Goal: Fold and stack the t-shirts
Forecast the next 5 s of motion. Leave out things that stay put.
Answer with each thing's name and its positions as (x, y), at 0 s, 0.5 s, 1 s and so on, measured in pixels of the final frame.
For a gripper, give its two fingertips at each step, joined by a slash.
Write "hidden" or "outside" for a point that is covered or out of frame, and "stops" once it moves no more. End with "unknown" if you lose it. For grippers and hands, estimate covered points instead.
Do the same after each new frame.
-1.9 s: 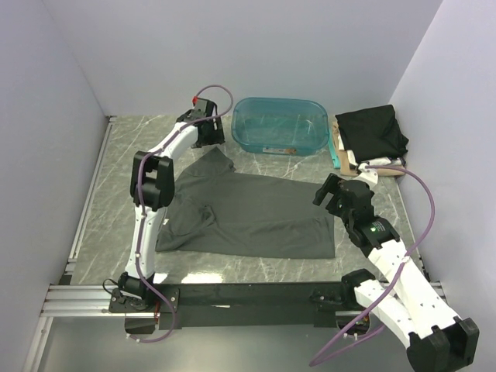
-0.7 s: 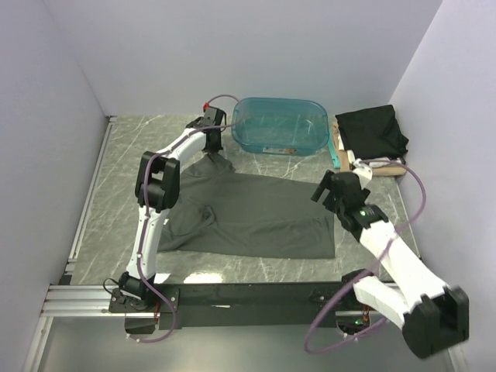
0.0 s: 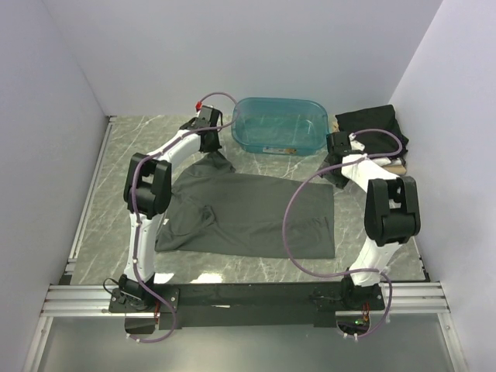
dark grey t-shirt: (242, 211) (242, 211) (242, 212) (243, 213) (244, 216) (245, 222) (246, 225) stops
robot's left gripper: (214, 150)/(214, 150) (213, 151)/(213, 151) (210, 155)/(210, 155) (208, 161)/(208, 161) (198, 175)/(198, 175) (193, 191)/(193, 191) (186, 210)/(186, 210) (195, 242)/(196, 242) (185, 246)/(209, 233) (197, 217)/(222, 210) (217, 224)/(242, 222)
robot's right gripper: (324, 177)/(337, 185) (326, 184)/(334, 188) (329, 186)/(329, 186) (330, 186)/(330, 186) (331, 186)/(331, 186) (331, 187)/(331, 187) (328, 198)/(329, 198) (323, 193)/(342, 202) (320, 189)/(340, 199) (307, 194)/(329, 200) (310, 194)/(332, 200)

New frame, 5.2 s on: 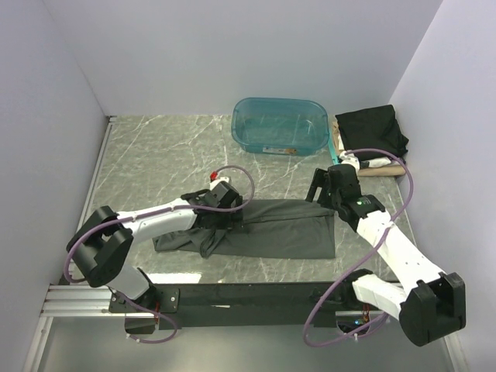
dark grey t-shirt: (246, 228) (246, 228) (246, 228) (246, 228) (245, 227) (245, 227) (245, 227) (244, 227) (236, 218) (223, 200) (219, 193)
robot's left gripper: (214, 225)/(239, 225) (176, 210)/(200, 199) (174, 217)/(186, 207) (178, 211)/(178, 211) (172, 203)/(172, 203) (170, 205)/(171, 204) (158, 204)/(177, 186) (189, 219)/(210, 206) (188, 193)/(206, 178) (204, 142)/(221, 131) (212, 137)/(228, 126)
robot's right gripper: (310, 193)/(333, 200) (270, 208)/(291, 204) (209, 215)/(220, 207) (210, 220)/(216, 216) (224, 222)/(224, 222) (231, 229)/(240, 223) (255, 198)/(273, 194) (290, 209)/(311, 213) (272, 224)/(293, 224) (219, 264)/(237, 254) (211, 247)/(232, 234)

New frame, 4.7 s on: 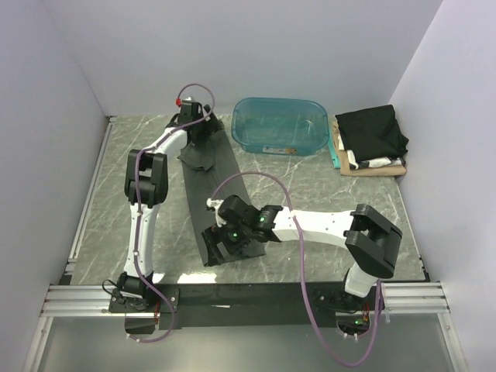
dark grey t-shirt: (219, 193) (219, 193) (219, 193) (219, 193) (219, 193) (218, 193) (217, 195) (215, 190) (214, 178) (213, 173) (212, 172)
robot's left gripper: (206, 140)/(223, 129) (208, 130)/(225, 118) (206, 152)/(228, 141) (206, 244)/(227, 235) (202, 259)/(217, 253) (210, 256)/(210, 256) (208, 259)/(208, 259) (211, 237)/(211, 237) (199, 202)/(200, 202) (192, 183)/(192, 183) (186, 185)/(200, 174)
robot's right gripper: (210, 263)/(228, 251) (221, 223)/(245, 213) (263, 207)/(286, 208) (260, 229)/(280, 225) (258, 237)/(275, 235) (257, 252)/(268, 249) (258, 256)/(259, 255) (246, 228)/(246, 228) (240, 192)/(240, 192) (232, 170)/(232, 170) (228, 164)/(231, 163)

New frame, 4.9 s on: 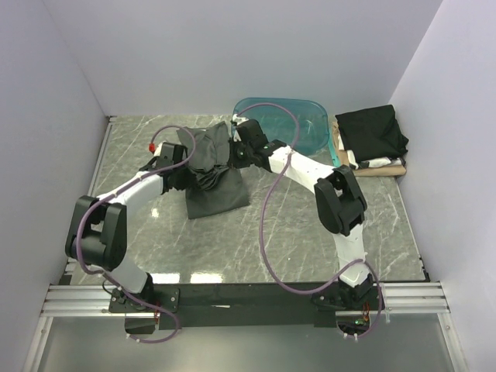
dark grey t-shirt: (212, 172) (212, 171) (212, 171) (212, 171) (212, 171) (212, 171) (212, 171) (212, 171) (212, 171) (217, 184) (225, 200)
robot's left gripper: (191, 182)/(195, 179) (183, 178)/(202, 163) (171, 206)/(189, 190) (170, 213)/(187, 196) (175, 214)/(192, 198) (185, 215)/(191, 210) (188, 216)/(190, 214) (190, 212)/(190, 212) (191, 212)/(191, 212) (196, 221)/(196, 221) (216, 258)/(216, 258)
robot's right gripper: (229, 165)/(229, 165) (224, 169)/(241, 167) (202, 196)/(217, 190) (183, 182)/(198, 178) (195, 166)/(211, 163) (237, 173)/(255, 172) (241, 183)/(259, 183) (242, 191)/(256, 191) (243, 205)/(249, 205) (252, 212)/(252, 212) (277, 246)/(277, 246)

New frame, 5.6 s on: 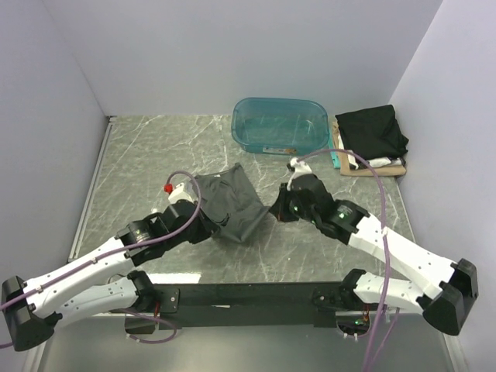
dark grey t-shirt: (229, 204) (227, 203) (227, 204) (227, 204) (226, 203) (226, 200) (225, 195) (225, 194) (224, 191) (223, 183) (222, 178)
robot's left gripper: (219, 227)/(219, 227) (202, 199)/(202, 199) (206, 199)/(206, 199) (204, 200)/(204, 200) (203, 199)/(203, 199) (194, 196)/(194, 196) (187, 181)/(187, 181) (192, 172)/(192, 172) (188, 171)/(188, 171) (188, 158)/(188, 158) (187, 156)/(187, 156)
robot's right gripper: (271, 209)/(271, 209) (265, 179)/(265, 179) (265, 221)/(274, 216) (261, 222)/(268, 217) (266, 223)/(266, 223) (263, 211)/(263, 211) (258, 188)/(258, 188) (258, 183)/(258, 183) (249, 167)/(249, 167) (245, 154)/(245, 154) (243, 150)/(245, 150)

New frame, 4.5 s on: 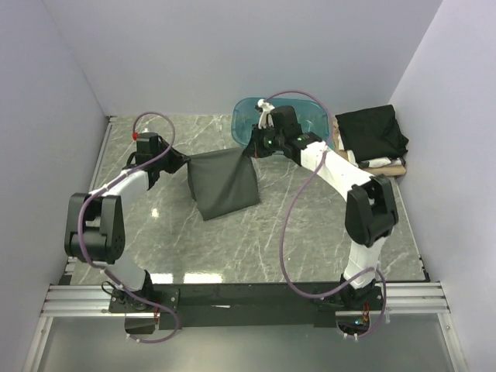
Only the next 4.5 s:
dark grey t-shirt: (222, 182) (222, 179) (222, 181) (222, 184) (225, 204) (225, 214) stops
robot's left gripper: (188, 158)/(188, 158) (186, 157)/(187, 156) (178, 161)/(193, 144) (201, 177)/(217, 162) (205, 206)/(222, 193) (185, 215)/(206, 201) (196, 216)/(203, 211) (209, 208)/(209, 208) (205, 217)/(205, 217) (202, 217)/(204, 214)
robot's right gripper: (245, 153)/(245, 153) (242, 150)/(245, 150) (238, 158)/(252, 155) (229, 179)/(244, 177) (231, 232)/(247, 227) (239, 208)/(259, 206) (240, 209)/(259, 210) (242, 213)/(254, 214) (246, 216)/(248, 216) (247, 215)/(247, 215)

